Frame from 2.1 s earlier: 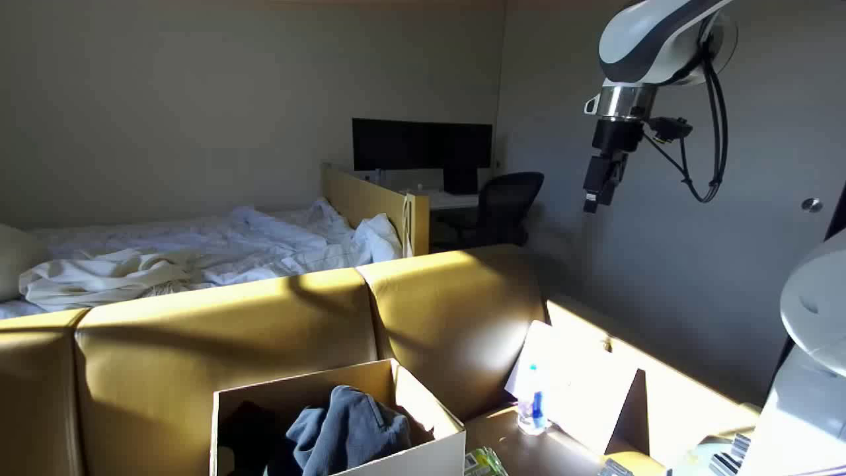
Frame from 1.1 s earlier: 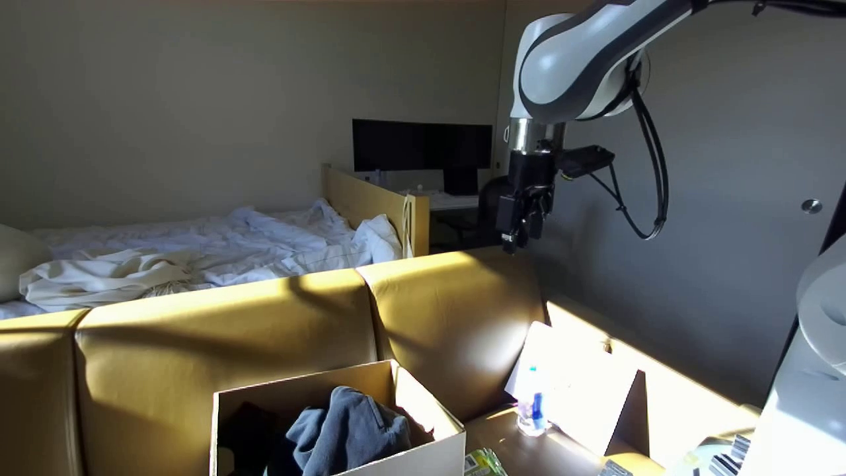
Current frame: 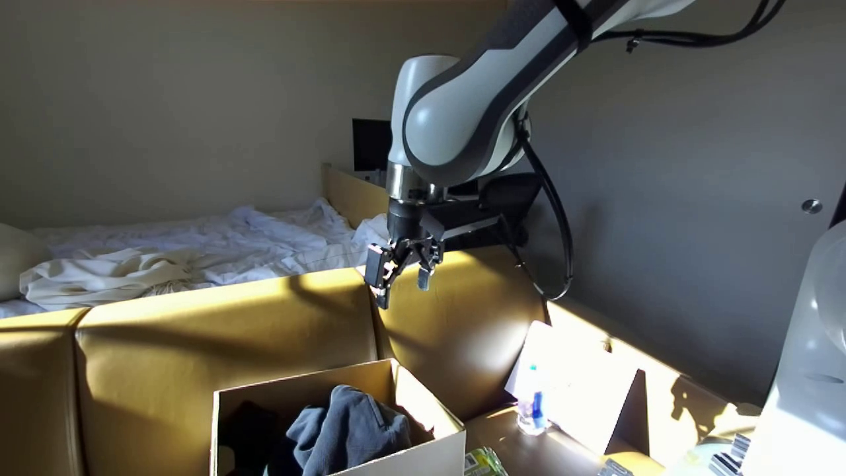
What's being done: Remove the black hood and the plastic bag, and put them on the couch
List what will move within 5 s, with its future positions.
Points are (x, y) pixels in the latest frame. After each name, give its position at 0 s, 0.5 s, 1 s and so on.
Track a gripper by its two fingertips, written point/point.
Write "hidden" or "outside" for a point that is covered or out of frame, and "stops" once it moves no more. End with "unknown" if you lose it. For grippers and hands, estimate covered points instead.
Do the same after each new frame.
black hoodie: (344, 436) (344, 436) (344, 436) (344, 437) (342, 442) (337, 448) (333, 449) (330, 442) (329, 419) (334, 384) (360, 320)
gripper: (422, 289)/(385, 306) (394, 329)/(358, 346) (384, 394)/(347, 414) (378, 408)/(341, 426) (374, 438)/(338, 461) (363, 454)/(342, 467) (346, 467)/(338, 472) (332, 461)/(328, 464) (309, 415)/(307, 416) (323, 303)/(321, 304) (359, 187)/(357, 188)

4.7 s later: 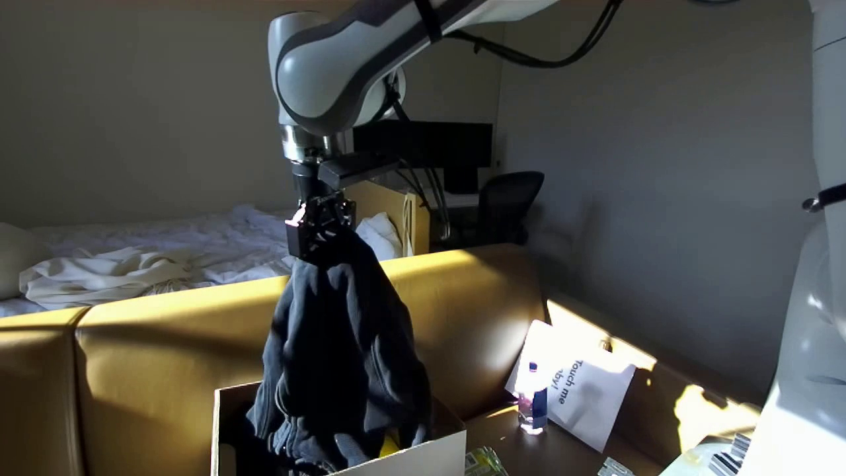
black hoodie: (340, 365) (369, 298) (445, 228) (536, 213) (507, 259) (454, 322) (479, 347) (502, 335) (497, 358) (492, 389) (496, 407)
gripper: (331, 261)/(329, 262) (379, 156)/(377, 157) (460, 79)/(457, 79) (552, 45)/(549, 46) (505, 130)/(503, 130) (473, 228)/(471, 228) (500, 264)/(499, 265) (523, 232)/(522, 232) (494, 276)/(492, 275) (497, 283)/(479, 280) (481, 257)/(448, 253)

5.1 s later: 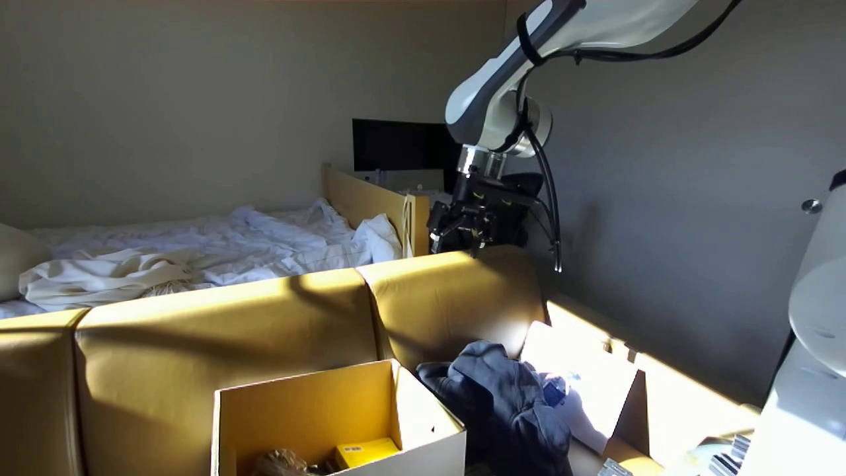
gripper: (471, 257)/(436, 253) (426, 290)/(387, 295) (367, 338)/(322, 355) (361, 343)/(316, 360) (362, 352)/(317, 371) (348, 352)/(306, 368) (334, 331)/(295, 345) (330, 334)/(289, 352) (381, 368)/(344, 385) (390, 409)/(354, 426) (391, 452)/(354, 471)

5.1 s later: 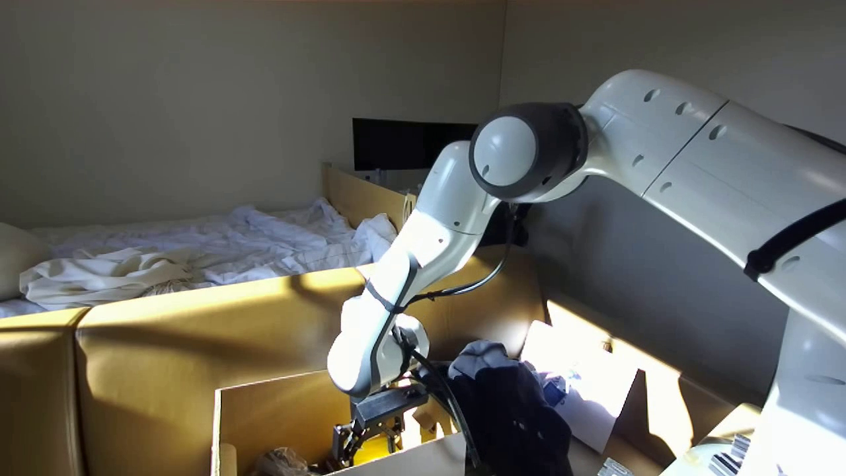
gripper: (391, 453)/(353, 472) (392, 455)/(354, 474) (408, 445)/(371, 460) (416, 425)/(378, 433) (409, 418)/(369, 425) (367, 455)/(325, 469) outside outside outside outside outside

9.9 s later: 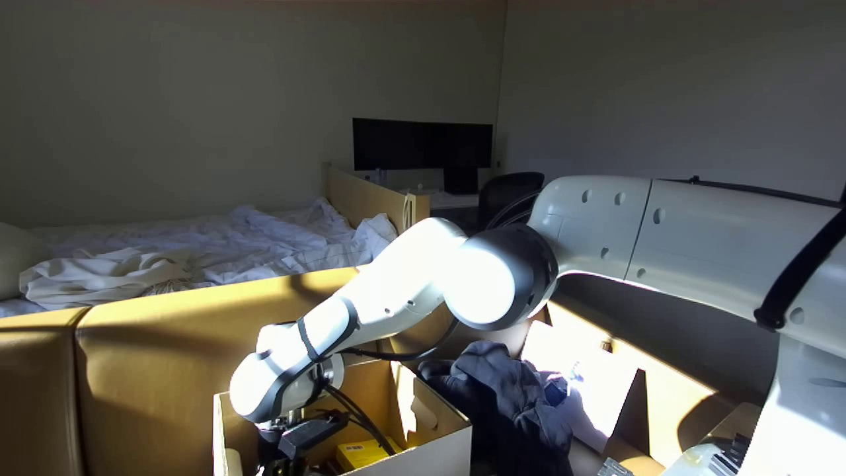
open cardboard box: (341, 430) (341, 430) (340, 430) (339, 430) (332, 432) (326, 434) (321, 435) (316, 436) (312, 435) (305, 435) (305, 436)
clear plastic bag: hidden hidden hidden (293, 467) hidden hidden hidden hidden hidden (256, 472) hidden
small yellow box: (369, 456) (369, 456) (369, 456) (368, 456) (363, 459) (357, 461) (355, 463) (353, 464) (356, 467) stops

